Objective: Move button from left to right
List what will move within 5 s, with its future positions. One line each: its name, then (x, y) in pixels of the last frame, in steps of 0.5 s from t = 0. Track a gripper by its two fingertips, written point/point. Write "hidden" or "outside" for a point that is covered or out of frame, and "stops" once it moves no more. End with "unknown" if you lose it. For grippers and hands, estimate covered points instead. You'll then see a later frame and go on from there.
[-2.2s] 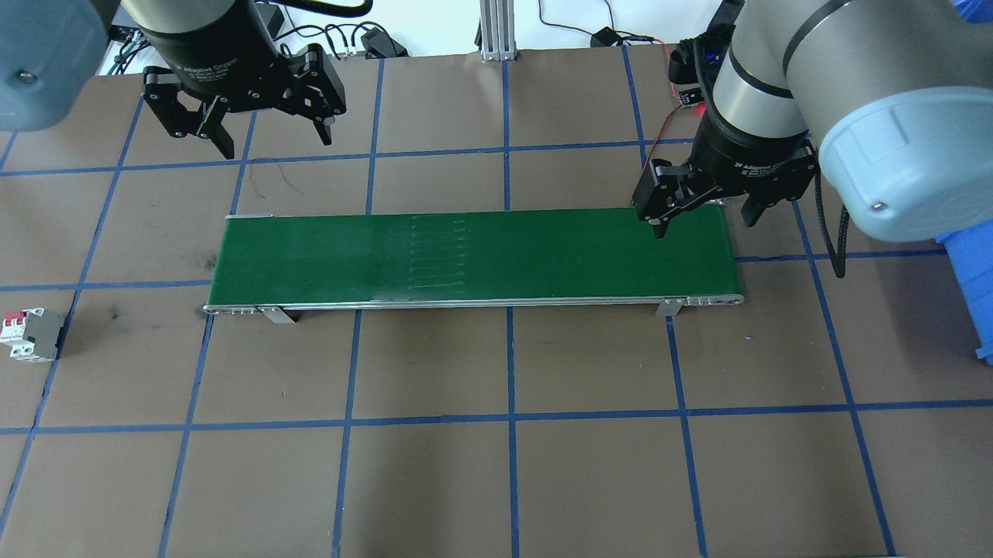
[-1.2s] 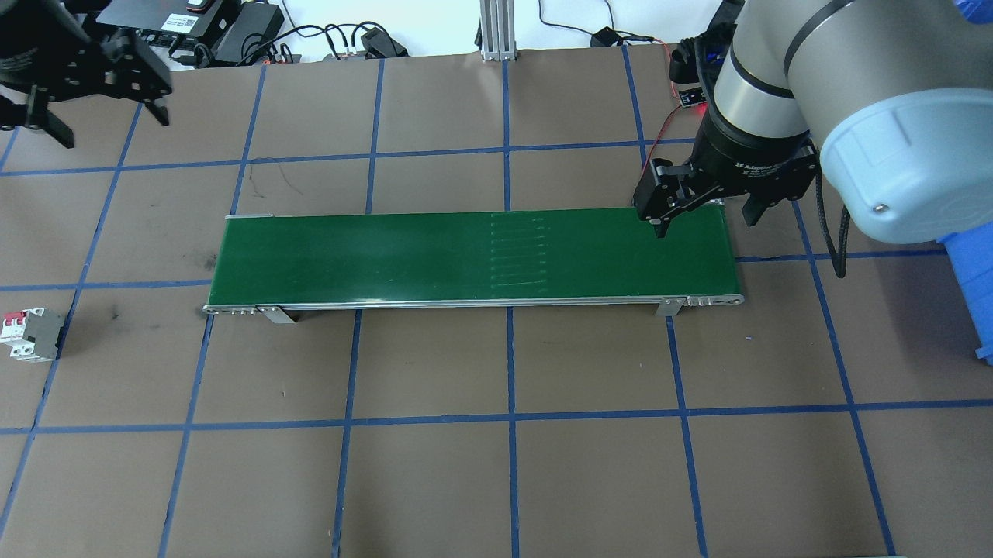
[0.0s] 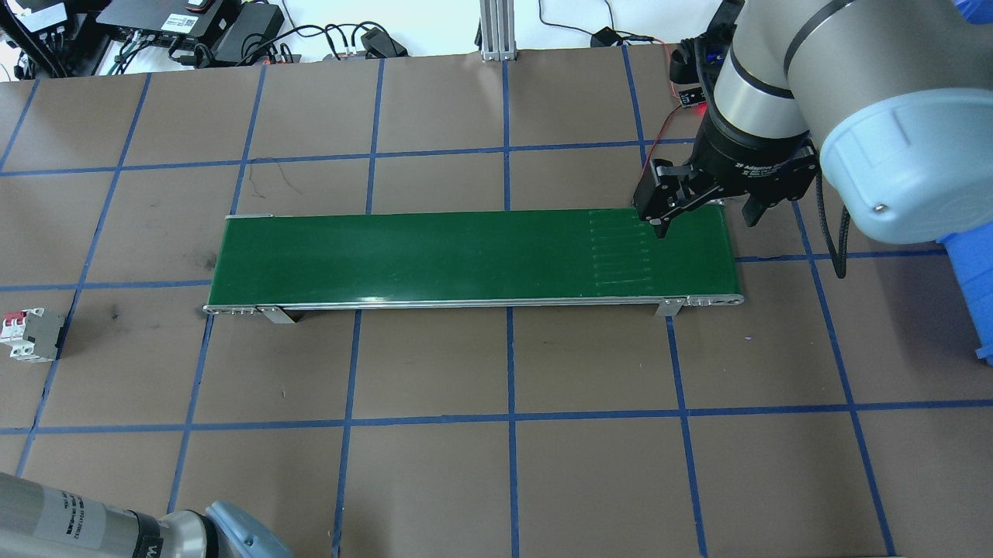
green push button with white and orange base: hidden hidden hidden hidden hidden hidden hidden hidden hidden (159, 224) (247, 233)
left gripper: outside outside outside outside outside outside outside outside outside (156, 241)/(176, 218) (246, 250)/(258, 224)

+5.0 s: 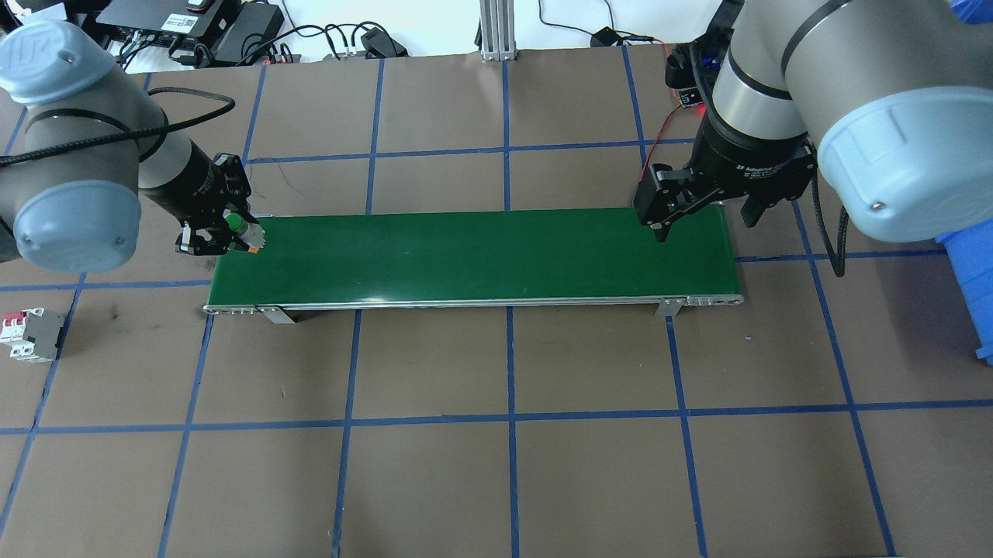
green push button with white and orange base: (247, 233) (261, 244) (268, 251) (272, 253) (301, 254) (328, 254) (367, 253) (412, 251) (468, 250) (499, 250) (551, 248)
left gripper: (245, 250)/(258, 223) (259, 259)/(270, 234) (267, 267)/(278, 242) (268, 269)/(278, 241) (259, 279)/(279, 229) (254, 280)/(279, 225) (240, 268)/(279, 216) (230, 199)/(303, 161) (188, 137)/(287, 121) (199, 127)/(295, 115) (203, 115)/(299, 101)
right gripper: (661, 240)/(751, 225) (661, 240)/(749, 225) (661, 240)/(749, 225) (659, 240)/(748, 225) (659, 240)/(749, 225) (656, 242)/(745, 227) (645, 246)/(729, 234) (623, 241)/(697, 231) (598, 236)/(668, 232) (585, 228)/(651, 234) (554, 227)/(617, 238)

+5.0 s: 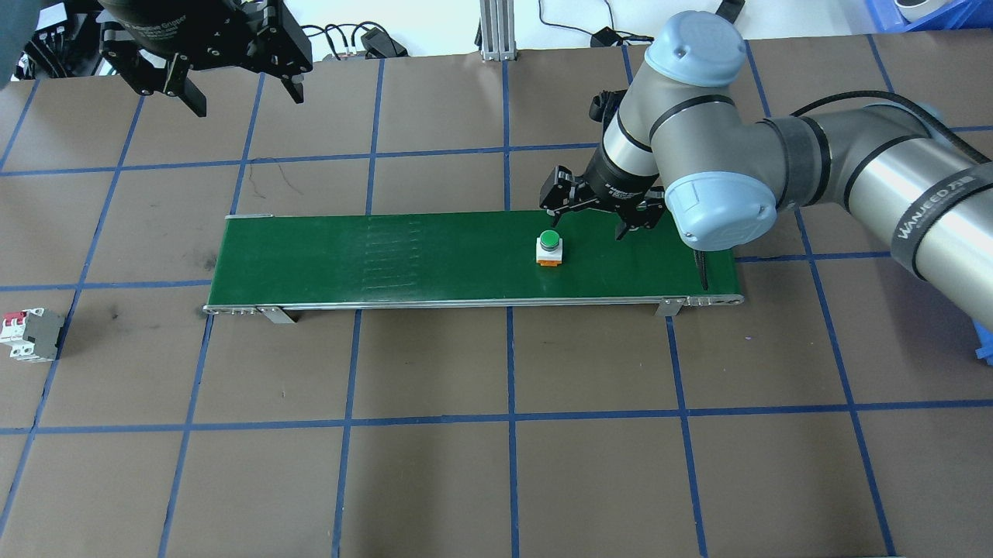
green push button with white and orange base: (549, 248) (589, 246) (640, 242) (786, 220) (912, 198) hidden hidden hidden hidden hidden hidden
right gripper: (554, 226)/(618, 237) (549, 239)/(612, 250) (614, 250)/(658, 249) (773, 230)/(799, 232) (906, 206)/(922, 214) outside outside outside outside (853, 209)/(942, 180) (794, 181)/(886, 160)

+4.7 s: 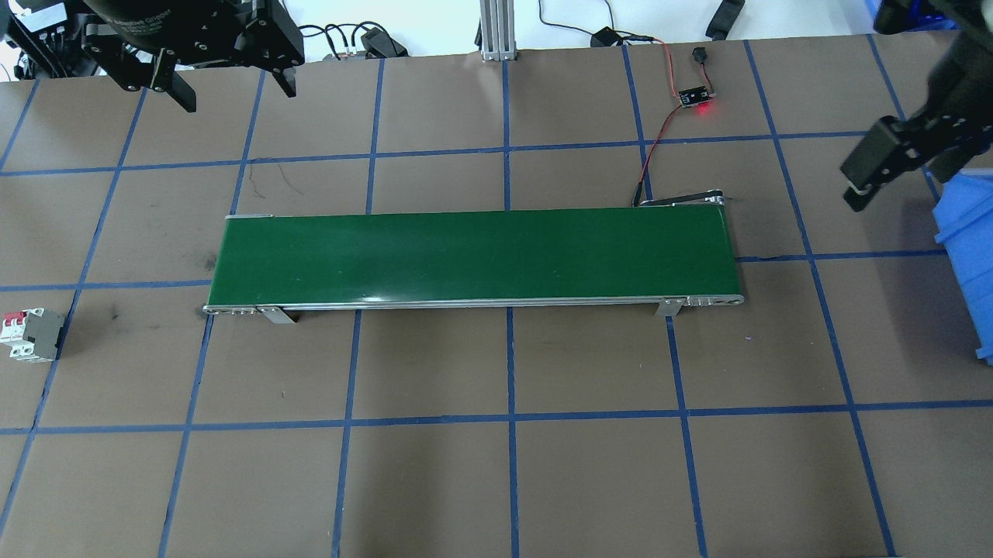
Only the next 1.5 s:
right gripper: (853, 209)/(942, 180) (743, 158)/(838, 143) (694, 149)/(789, 143) (678, 160)/(771, 150)

